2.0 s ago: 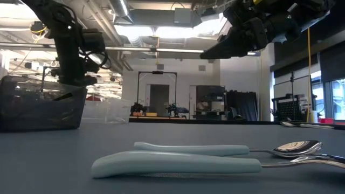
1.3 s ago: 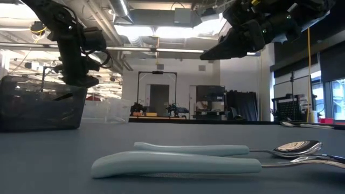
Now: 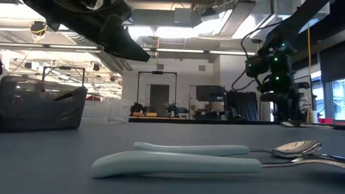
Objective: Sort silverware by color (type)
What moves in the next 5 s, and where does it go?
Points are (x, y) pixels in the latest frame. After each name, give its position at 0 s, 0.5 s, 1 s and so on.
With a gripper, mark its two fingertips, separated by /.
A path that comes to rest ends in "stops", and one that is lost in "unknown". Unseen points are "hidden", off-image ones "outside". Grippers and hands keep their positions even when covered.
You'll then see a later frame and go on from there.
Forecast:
gray-handled utensil: (307, 126) (307, 126) (307, 126) (307, 126) (300, 121) (284, 120) (264, 124) (257, 125) (256, 125) (256, 123) (213, 91)
robot's left gripper: (148, 60)/(149, 58) (148, 60)/(149, 58) (148, 59)/(149, 57) (148, 59)/(148, 56) (148, 58)/(149, 55) (148, 58)/(149, 55) (148, 58)/(149, 55) (148, 57)/(148, 54) (148, 55)/(149, 52) (151, 49)/(152, 46) (155, 50)/(157, 47)
robot's right gripper: (287, 117)/(293, 115) (299, 121)/(303, 118) (296, 123)/(298, 121) (292, 123)/(294, 121) (288, 123)/(289, 121) (267, 128)/(268, 127) (235, 122)/(236, 122) (251, 108)/(251, 108) (255, 126)/(255, 124) (252, 123)/(252, 123) (204, 89)/(204, 89)

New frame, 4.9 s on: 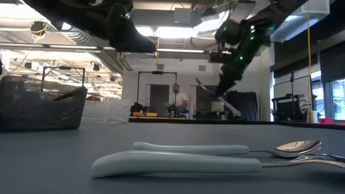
gray-handled utensil: (219, 98) (191, 60) (181, 51) (175, 49) (164, 48) (149, 47) (134, 46) (106, 73) (98, 91) (106, 117) (107, 119)
robot's left gripper: (154, 50)/(155, 47) (167, 51)/(171, 47) (174, 39)/(177, 35) (171, 43)/(175, 39) (172, 37)/(174, 35) (173, 39)/(174, 39) (144, 45)/(144, 45) (117, 67)/(118, 67) (108, 88)/(108, 89) (107, 76)/(110, 81) (147, 36)/(144, 28)
robot's right gripper: (215, 97)/(215, 97) (185, 56)/(185, 56) (179, 48)/(179, 48) (172, 46)/(172, 46) (167, 47)/(167, 47) (166, 45)/(167, 46) (204, 46)/(201, 48) (216, 69)/(211, 70) (214, 68)/(210, 69) (214, 70)/(210, 70) (212, 60)/(207, 63)

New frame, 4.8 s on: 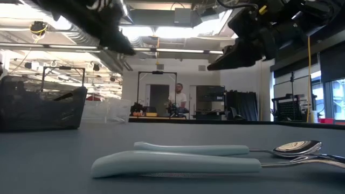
light blue-handled spoon: (229, 149) (229, 149) (229, 149) (229, 149) (229, 149) (228, 148) (203, 119) (132, 6) hidden hidden hidden
robot's left gripper: (132, 56)/(135, 55) (158, 38)/(152, 28) (175, 88)/(175, 80) (201, 99)/(200, 86) (204, 144)/(201, 141) (193, 164)/(190, 167) (170, 142)/(169, 142) (82, 3)/outside outside outside outside
robot's right gripper: (213, 67)/(209, 69) (217, 73)/(210, 76) (232, 75)/(224, 78) (241, 63)/(234, 70) (230, 49)/(225, 57) outside outside outside outside outside outside

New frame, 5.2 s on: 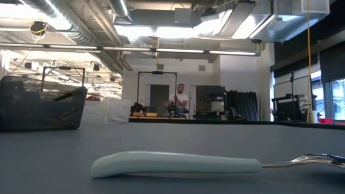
light blue-handled fork: (222, 164) (222, 164) (222, 164) (222, 164) (205, 162) (175, 47) hidden hidden hidden hidden hidden
robot's left gripper: outside outside (178, 78)/(180, 53) (185, 158)/(187, 168) (161, 170)/(160, 173) outside outside outside outside outside outside

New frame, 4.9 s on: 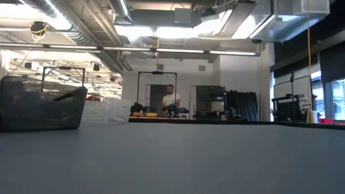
light blue-handled fork: hidden hidden hidden hidden (237, 4) (171, 4) (154, 4) (152, 7) (151, 5) hidden hidden

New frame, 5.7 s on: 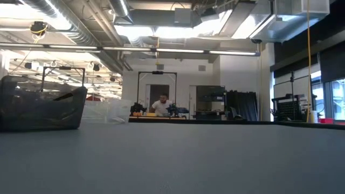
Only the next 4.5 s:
light blue-handled fork: (153, 1) hidden hidden hidden hidden hidden hidden hidden hidden (191, 30)
robot's left gripper: outside outside outside outside outside outside outside outside (89, 42)/(66, 12) outside
robot's right gripper: outside outside outside outside outside outside outside outside (240, 49)/(239, 50) outside

